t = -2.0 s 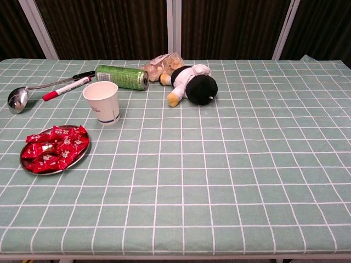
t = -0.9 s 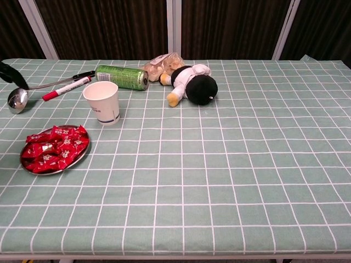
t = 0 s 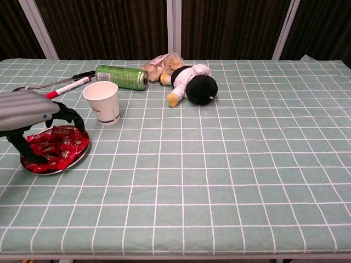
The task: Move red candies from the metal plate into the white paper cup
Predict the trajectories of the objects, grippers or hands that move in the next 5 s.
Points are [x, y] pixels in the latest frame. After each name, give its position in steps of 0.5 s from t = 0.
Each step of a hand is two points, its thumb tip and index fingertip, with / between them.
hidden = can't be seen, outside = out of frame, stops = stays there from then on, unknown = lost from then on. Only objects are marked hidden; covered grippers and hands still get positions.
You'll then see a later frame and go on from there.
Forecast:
red wrapped candy: [67, 144] [66, 141] [57, 141] [55, 135] [67, 77] [89, 72] hidden hidden hidden hidden hidden
red wrapped candy: [77, 134] [71, 134] [62, 133] [61, 127] [76, 69] [97, 66] hidden hidden hidden hidden hidden
red wrapped candy: [48, 148] [48, 147] [46, 145] stops
left robot hand: [47, 161]/[83, 131] [56, 158]/[79, 140] [61, 153]/[67, 145] [67, 139]/[70, 135] [84, 83]/[87, 81] [104, 81]/[108, 79] [99, 74]/[108, 72] [62, 84]/[78, 74] [28, 128]/[46, 111] [34, 146]/[51, 130] [38, 148]/[53, 136]

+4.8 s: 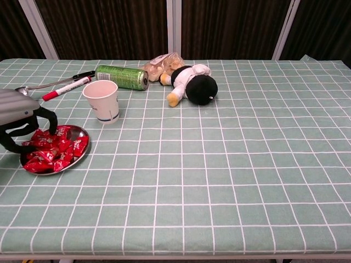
red wrapped candy: [44, 144] [47, 142] [50, 136] [73, 94] [89, 85] [97, 100] stops
red wrapped candy: [43, 136] [44, 136] [46, 136] [47, 136] [48, 135] [48, 135] [48, 135] [48, 135] [48, 135] [53, 109] [79, 83]
red wrapped candy: [31, 149] [33, 147] [33, 147] [33, 146] [32, 146] [32, 146] [32, 146] [31, 151] [30, 155] stops
left robot hand: [36, 148]/[52, 134] [42, 147]/[54, 138] [47, 140]/[56, 132] [70, 98]/[78, 90] [83, 80]/[95, 68] [78, 77]/[93, 54] [30, 127]/[47, 109] [40, 138]/[54, 122] [45, 141]/[55, 130] [51, 115]/[59, 106] [77, 89]/[84, 80]

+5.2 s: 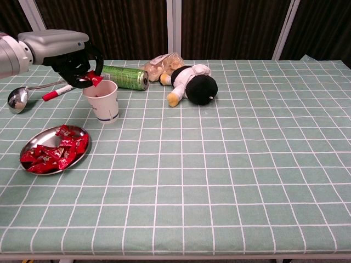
red wrapped candy: [93, 78] [97, 97] stops
red wrapped candy: [65, 131] [65, 131] [65, 131] [65, 131] [64, 133] [61, 114] [93, 73] hidden hidden hidden hidden
left robot hand: [92, 83]/[98, 75] [81, 79]/[99, 60] [50, 117]/[65, 103] [60, 140]/[71, 128] [60, 141]/[70, 129] [61, 119]/[66, 110] [93, 79]/[97, 70] [88, 90]/[105, 75] [49, 112]/[65, 95] [59, 142]/[74, 128] [60, 144]/[73, 138]

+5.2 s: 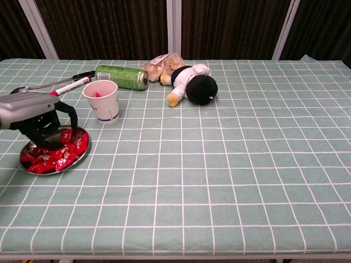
red wrapped candy: [66, 136] [64, 139] [63, 136] [73, 98] [94, 84] [106, 95] stops
red wrapped candy: [53, 153] [51, 155] [51, 154] [51, 154] [51, 154] [51, 154] [51, 154] [51, 154] [52, 151] [53, 122] [62, 91]
red wrapped candy: [30, 156] [30, 156] [29, 156] [29, 156] [29, 156] [29, 156] [29, 156] [30, 154] [32, 150] stops
left robot hand: [61, 145]/[72, 142] [58, 146]/[69, 134] [60, 143]/[67, 131] [71, 105]/[77, 92] [85, 82]/[96, 68] [70, 96]/[84, 81] [34, 129]/[49, 113] [34, 157]/[49, 138] [40, 157]/[52, 143] [47, 128]/[54, 117] [61, 97]/[64, 87]

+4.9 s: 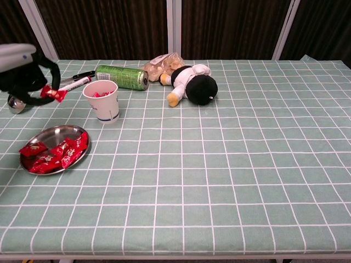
red wrapped candy: [54, 94] [95, 82] [101, 96] [101, 96] [101, 96] [101, 96] [101, 96] [101, 96] [101, 96] hidden hidden
red wrapped candy: [33, 149] [33, 149] [33, 149] [33, 149] [34, 149] [37, 147] [37, 145] [42, 121] [81, 88] [98, 90] [98, 95]
left robot hand: [53, 99]/[55, 90] [94, 86]/[97, 78] [93, 91]/[108, 70] [35, 127]/[49, 110] [27, 148]/[40, 132] [33, 156]/[42, 140] [38, 153]/[45, 140] [46, 126]/[49, 118] [85, 93]/[87, 85] [90, 86]/[102, 72] [76, 109]/[94, 91]

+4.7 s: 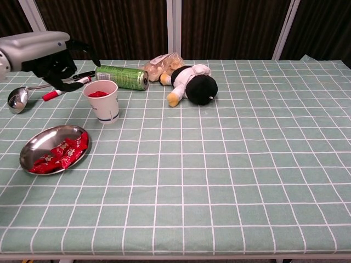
red wrapped candy: [70, 158] [70, 158] [70, 158] [69, 156] [65, 152] [58, 155] [55, 149] [68, 104] [98, 80] [111, 84] [111, 86]
left robot hand: [83, 85]/[99, 66] [72, 126]/[90, 108] [64, 157]/[81, 141] [63, 160]/[75, 148] [60, 158]/[73, 144] [55, 163]/[66, 148] [52, 157]/[60, 143] [67, 111]/[72, 98] [95, 85]/[101, 74] [94, 82]/[106, 71] [54, 100]/[67, 89]

